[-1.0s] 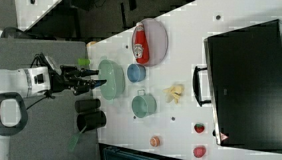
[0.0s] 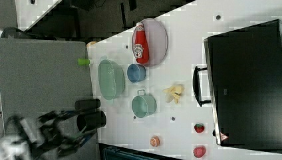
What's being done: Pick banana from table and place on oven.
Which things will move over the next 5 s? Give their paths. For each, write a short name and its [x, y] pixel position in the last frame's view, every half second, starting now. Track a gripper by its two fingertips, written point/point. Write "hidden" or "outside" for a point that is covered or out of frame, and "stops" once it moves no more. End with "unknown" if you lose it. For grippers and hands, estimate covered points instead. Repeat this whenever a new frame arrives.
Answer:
yellow plush peeled banana: [175, 93] [175, 93] [175, 93] [175, 93] [172, 91] [148, 89] [119, 87] [135, 95] [165, 97] [204, 90] [221, 86]
black robot gripper: [85, 111]/[93, 133] [118, 100]/[128, 119] [151, 89]/[162, 104] [170, 88]/[180, 101] [172, 92]/[178, 97] [150, 91]/[155, 94] [123, 89]/[128, 92] [137, 98]/[142, 102] [166, 100]/[171, 104] [207, 94]/[212, 98] [205, 93]/[214, 100]

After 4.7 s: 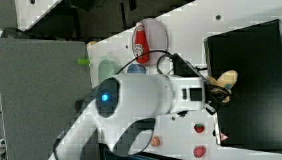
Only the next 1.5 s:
black robot gripper: [226, 91]/[230, 95] [190, 94]/[200, 104] [154, 98]/[170, 113] [122, 101]/[144, 121]

